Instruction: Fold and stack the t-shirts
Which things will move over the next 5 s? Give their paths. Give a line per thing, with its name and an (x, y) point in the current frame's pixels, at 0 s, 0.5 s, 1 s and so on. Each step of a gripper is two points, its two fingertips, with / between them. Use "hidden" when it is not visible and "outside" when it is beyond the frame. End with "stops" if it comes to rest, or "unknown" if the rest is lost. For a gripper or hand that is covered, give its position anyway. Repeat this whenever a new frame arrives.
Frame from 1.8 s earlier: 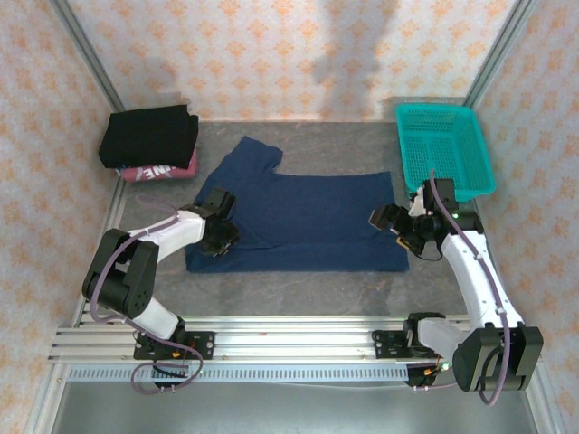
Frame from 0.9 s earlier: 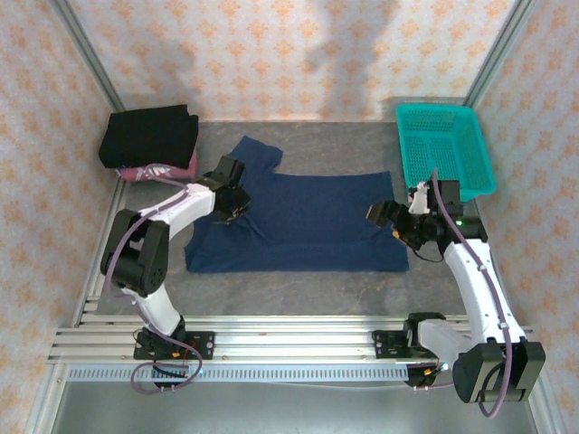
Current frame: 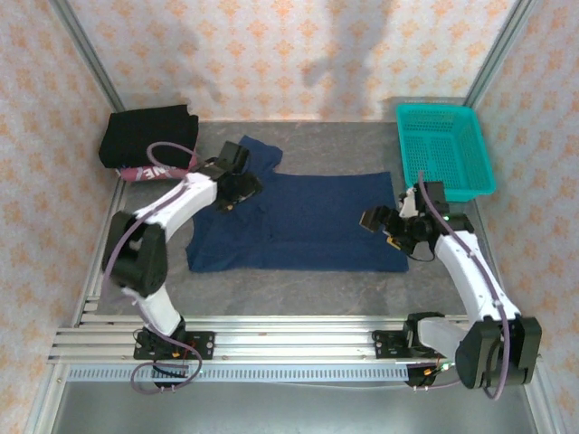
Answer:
navy blue t-shirt: (289, 216) (289, 217) (283, 228) (278, 237) stops
robot's left gripper: (232, 202)/(256, 189) (212, 243)/(218, 239) (195, 267)/(201, 262) (180, 283)/(195, 268) (199, 160)/(225, 151) (215, 150)/(233, 147) (215, 159)/(231, 156) (218, 160)/(223, 158) (219, 161)/(219, 161) (222, 165)/(222, 165) (222, 160)/(222, 160)
robot's right gripper: (362, 227)/(386, 237) (362, 242)/(375, 246) (365, 258)/(377, 260) (364, 271)/(385, 276) (350, 197)/(382, 202) (335, 188)/(363, 191) (338, 189)/(365, 193) (352, 191)/(377, 196) (361, 188)/(380, 191) (363, 185)/(378, 188) (370, 183)/(370, 183)

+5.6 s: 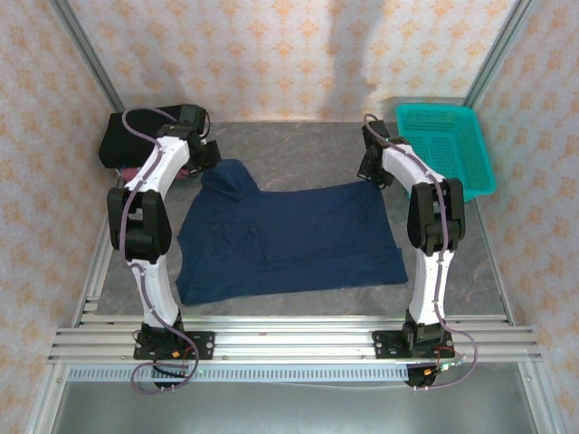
navy blue t-shirt: (283, 235) (287, 241) (289, 252) (289, 258) stops
robot's left gripper: (213, 163)/(213, 163) (216, 180)/(216, 180) (192, 211)/(192, 211) (187, 237)/(187, 237) (184, 266)/(184, 266) (173, 261)/(194, 246) (218, 250)/(235, 249) (223, 252)/(237, 253) (236, 253)/(236, 253) (230, 276)/(249, 276) (228, 259)/(243, 255)
robot's right gripper: (374, 179)/(374, 179) (380, 189)/(380, 189) (386, 202)/(386, 202) (393, 222)/(393, 222) (397, 238)/(399, 239) (380, 223)/(406, 234) (343, 221)/(369, 225) (343, 222)/(368, 225) (341, 219)/(366, 223) stops

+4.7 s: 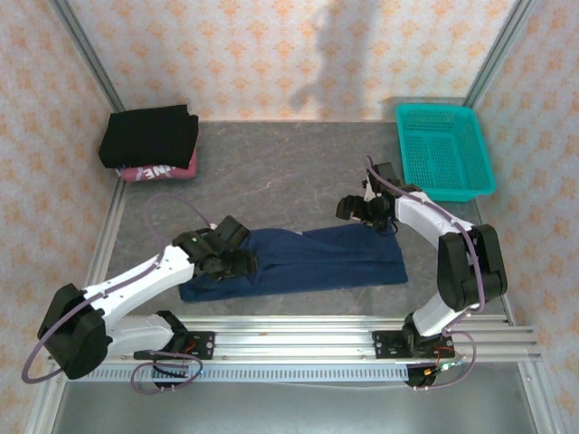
navy blue t-shirt: (291, 261) (291, 261) (290, 262) (290, 262) (290, 262) (291, 259) (292, 241) (291, 231) stops
robot's left gripper: (227, 269)/(250, 267) (242, 264)/(248, 263) (248, 284)/(254, 284) (188, 248)/(204, 240) (186, 241)/(196, 236) (194, 228)/(194, 228) (194, 200)/(194, 200) (191, 183)/(208, 176) (203, 211)/(221, 204) (202, 209)/(215, 202) (216, 189)/(219, 188)
robot's right gripper: (340, 218)/(365, 221) (339, 218)/(364, 221) (347, 215)/(372, 219) (353, 218)/(379, 222) (359, 222)/(386, 226) (364, 230)/(390, 235) (372, 218)/(397, 223) (375, 213)/(400, 219) (344, 209)/(367, 213) (327, 208)/(349, 211) (327, 211)/(350, 214)

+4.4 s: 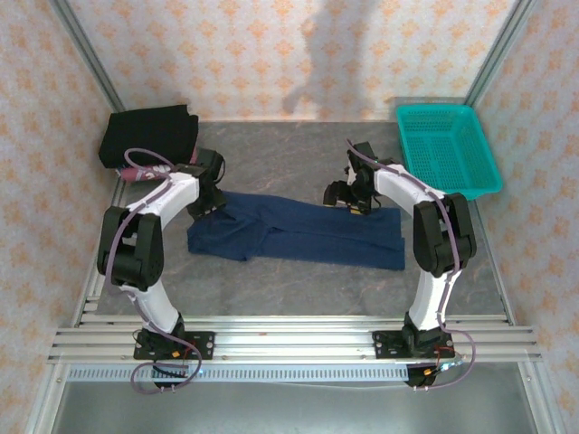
navy blue t-shirt: (291, 229) (290, 228) (289, 227) (289, 222) (289, 222) (289, 222) (301, 216) (274, 212) (269, 212) (264, 212) (263, 212)
robot's left gripper: (203, 212)/(217, 206) (214, 192)/(219, 190) (219, 175)/(219, 175) (220, 168)/(228, 165) (218, 150)/(239, 143) (235, 208)/(243, 206) (242, 171)/(250, 169) (253, 149)/(260, 145) (245, 151)/(265, 140) (214, 215)/(240, 208) (229, 285)/(249, 280)
robot's right gripper: (327, 207)/(349, 209) (327, 211)/(350, 214) (327, 212)/(350, 214) (347, 215)/(371, 217) (370, 213)/(395, 217) (369, 231)/(375, 232) (354, 244)/(361, 245) (300, 267)/(307, 271) (274, 272)/(294, 282) (298, 261)/(320, 260) (293, 281)/(310, 277)

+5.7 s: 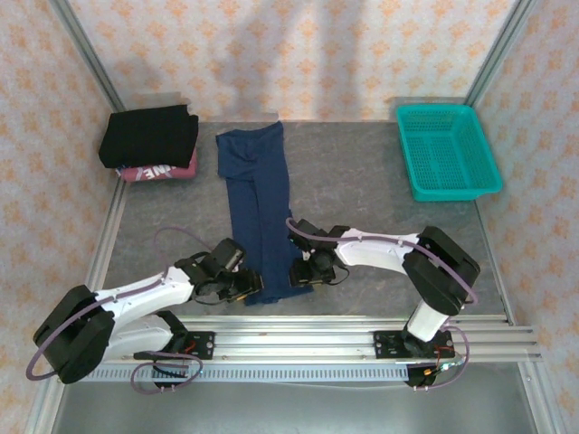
navy blue t-shirt: (263, 212) (261, 205) (258, 197) (256, 190) stops
robot's left gripper: (249, 292)/(260, 288) (246, 295)/(246, 295) (237, 287)/(237, 287) (227, 231)/(227, 231) (223, 205)/(223, 205) (226, 178)/(238, 169) (198, 173)/(215, 161) (228, 221)/(230, 220) (239, 188)/(242, 186) (212, 185)/(229, 172) (217, 241)/(234, 231)
robot's right gripper: (296, 287)/(310, 283) (304, 289)/(304, 289) (298, 281)/(298, 281) (292, 220)/(292, 220) (291, 191)/(291, 191) (275, 159)/(288, 165) (282, 180)/(288, 182) (275, 210)/(275, 210) (261, 174)/(265, 176) (277, 176)/(295, 183) (273, 226)/(290, 230)

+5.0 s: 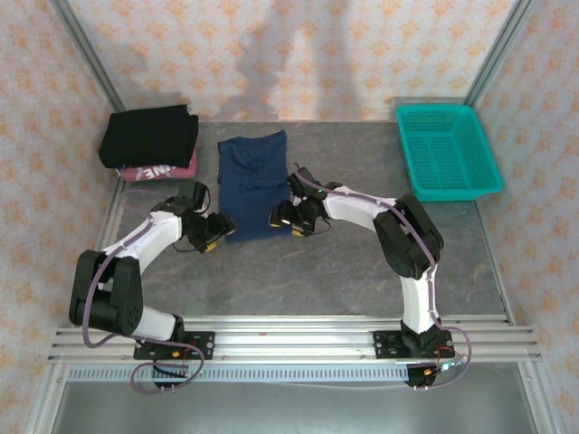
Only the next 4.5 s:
navy blue t-shirt: (255, 187) (255, 187) (262, 204) (270, 223) (278, 219) (281, 217) (282, 213) stops
robot's left gripper: (216, 241)/(232, 231) (229, 240)/(237, 234) (237, 228)/(237, 228) (231, 253)/(231, 253) (240, 224)/(240, 224) (245, 198)/(245, 198) (237, 188)/(249, 180) (204, 152)/(229, 141) (229, 199)/(255, 195) (241, 201)/(264, 197)
robot's right gripper: (273, 226)/(291, 230) (274, 225)/(283, 228) (288, 233)/(288, 233) (287, 265)/(288, 265) (299, 234)/(299, 234) (307, 204)/(307, 204) (300, 183)/(310, 189) (312, 149)/(340, 155) (320, 205)/(350, 207) (315, 203)/(343, 205)

